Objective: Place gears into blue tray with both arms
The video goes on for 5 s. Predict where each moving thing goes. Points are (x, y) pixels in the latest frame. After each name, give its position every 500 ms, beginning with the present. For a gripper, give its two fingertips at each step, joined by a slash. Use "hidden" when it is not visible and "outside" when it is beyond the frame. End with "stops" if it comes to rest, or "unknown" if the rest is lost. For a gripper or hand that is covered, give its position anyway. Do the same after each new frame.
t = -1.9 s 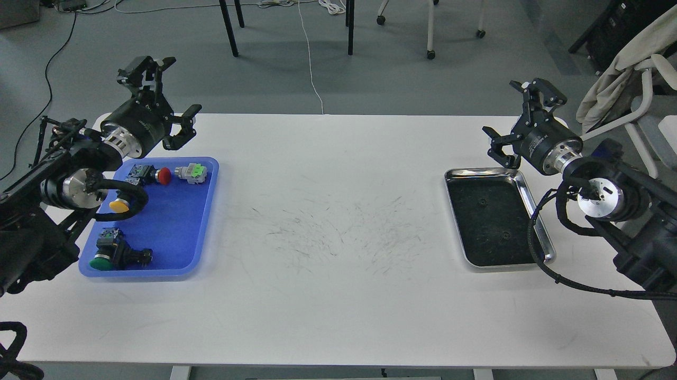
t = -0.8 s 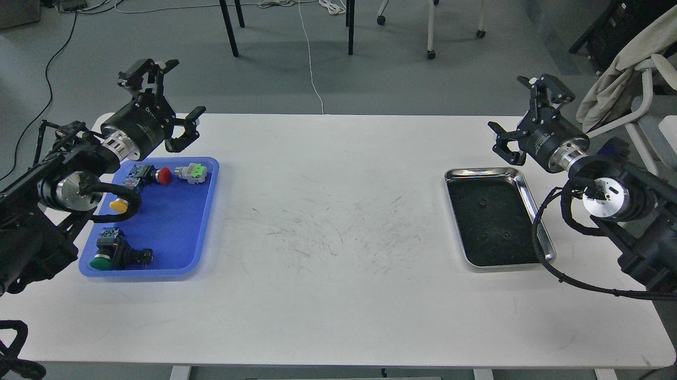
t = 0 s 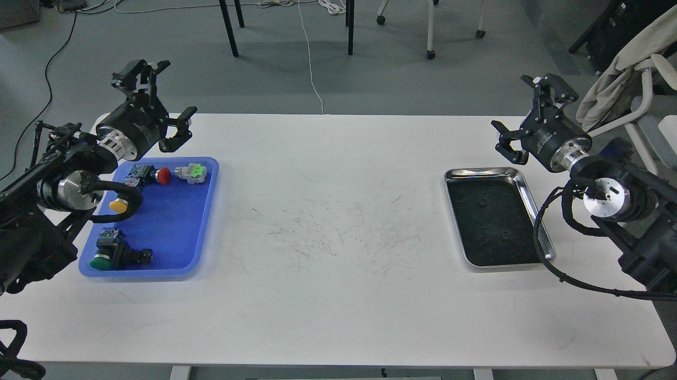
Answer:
robot's right gripper: (526, 79)/(498, 120) (530, 81)/(502, 121) (535, 83)/(507, 124) (537, 83)/(508, 123) (541, 79)/(510, 119) (555, 86)/(535, 130) (544, 71)/(547, 114) (517, 99)/(533, 132) (484, 137)/(518, 148) (471, 172)/(506, 168) (481, 187)/(515, 180)

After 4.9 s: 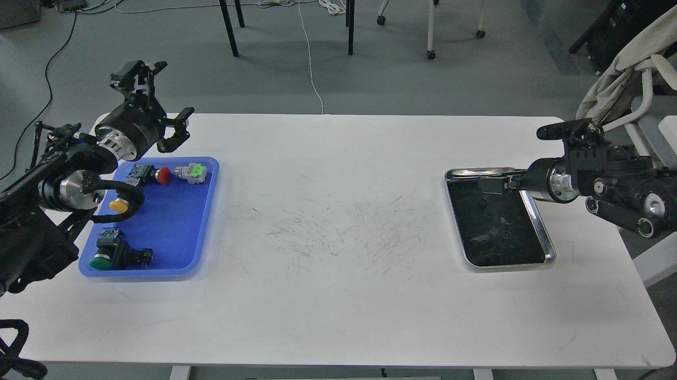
small black gear: (482, 202) (482, 202) (482, 202) (481, 203) (478, 203) (476, 200) (469, 182) (448, 167) (401, 170) (332, 188) (308, 209)
robot's left gripper: (165, 66)/(192, 107) (165, 67)/(191, 108) (166, 70)/(192, 110) (166, 70)/(192, 111) (166, 71)/(192, 112) (170, 74)/(194, 114) (170, 74)/(195, 115) (169, 73)/(194, 114) (167, 72)/(191, 113) (162, 68)/(187, 110) (146, 64)/(171, 106)
robot's right gripper: (483, 183)/(518, 177) (473, 198)/(506, 191) (468, 206)/(497, 199) (470, 207)/(489, 202) (474, 209)/(484, 206) (475, 200)/(481, 198) (473, 192)/(478, 191) (452, 165)/(452, 165) (408, 156)/(408, 156) (332, 173)/(333, 172) (313, 214)/(314, 213)

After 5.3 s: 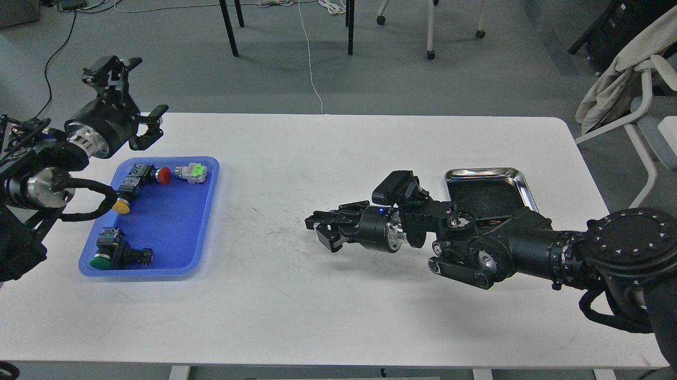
small black gear: (310, 223) (306, 236) (309, 245) (312, 250) stops
robot's left gripper: (140, 62)/(166, 104) (135, 60)/(161, 103) (133, 60)/(159, 103) (127, 59)/(154, 102) (135, 60)/(160, 104) (167, 67)/(179, 110) (207, 85)/(201, 120) (224, 84)/(221, 117) (296, 160)/(276, 159) (306, 156)/(284, 155) outside/(197, 34)
robot's right gripper: (313, 222)/(314, 222) (308, 236)/(308, 236) (314, 249)/(315, 249) (308, 259)/(324, 239) (288, 205)/(311, 189) (374, 68)/(396, 81) outside/(543, 27) (582, 3)/(575, 43) (613, 12)/(601, 55) (614, 58)/(601, 99) (605, 69)/(593, 110)

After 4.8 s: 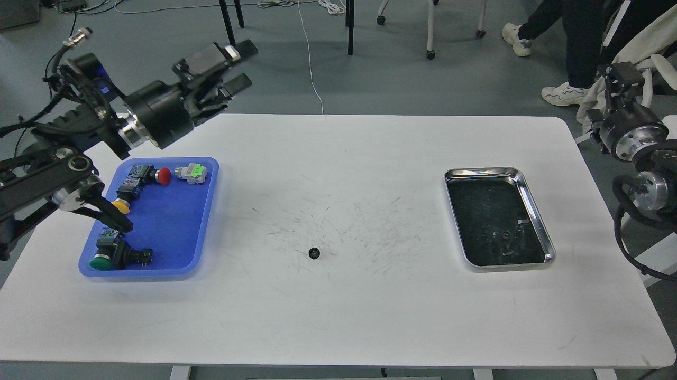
robot's left gripper: (263, 57)/(258, 86) outside/(150, 46) (232, 108)/(222, 134) (300, 183)/(276, 179) (322, 212)/(296, 195) (330, 233)/(307, 210) (332, 252)/(313, 225) (323, 257)/(309, 234) (311, 249)/(295, 228) (319, 260)/(303, 238) (324, 259)/(310, 240)
robot's right gripper: (607, 68)/(595, 109) (601, 73)/(589, 113) (598, 87)/(587, 126) (587, 92)/(577, 131) (595, 94)/(585, 133) (587, 101)/(573, 140) (580, 104)/(567, 142) (579, 106)/(566, 144) (580, 110)/(568, 147) stops

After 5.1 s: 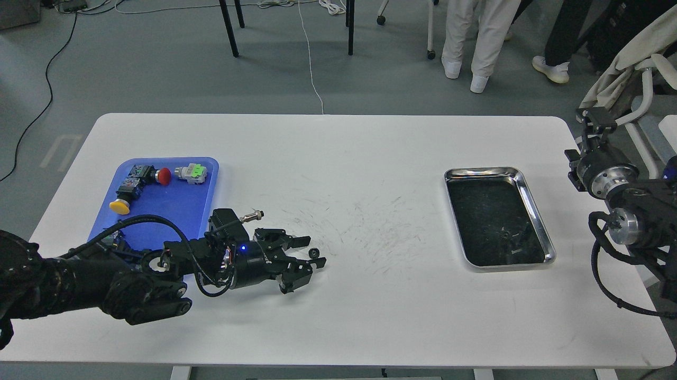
small black gear: (314, 253) (314, 253) (314, 253) (310, 247) (277, 212) (215, 174) (174, 184) (167, 194) (165, 197) stops
robot's left gripper: (325, 261)/(311, 242) (328, 261)/(315, 245) (324, 261)/(316, 251) (319, 257)/(314, 251) (295, 216)/(291, 213) (217, 168)/(212, 165) (178, 182)/(172, 179) (177, 195)/(171, 192) (176, 192)/(162, 185) (172, 182)/(154, 176) (106, 85)/(91, 97)

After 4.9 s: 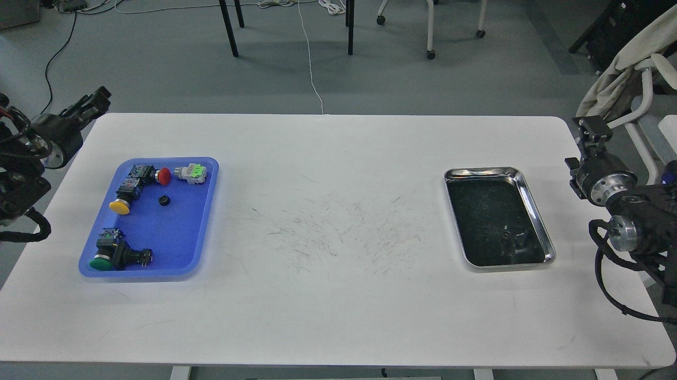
robot's left gripper: (110, 100)/(94, 107) (55, 35)/(38, 68) outside/(60, 42) outside/(108, 36) (128, 44)/(145, 85) (98, 76)/(110, 113) (89, 15)/(121, 61) (41, 25)/(77, 68) (97, 49)/(122, 89) (178, 69)/(192, 108) (177, 56)/(193, 96)
robot's right gripper: (579, 122)/(572, 158) (580, 122)/(573, 158) (577, 118)/(569, 155) (574, 100)/(565, 138) (575, 93)/(566, 132) (571, 95)/(563, 133) (573, 96)/(565, 134) (573, 96)/(565, 134) (571, 95)/(563, 133) (567, 94)/(559, 132) (538, 98)/(541, 134)

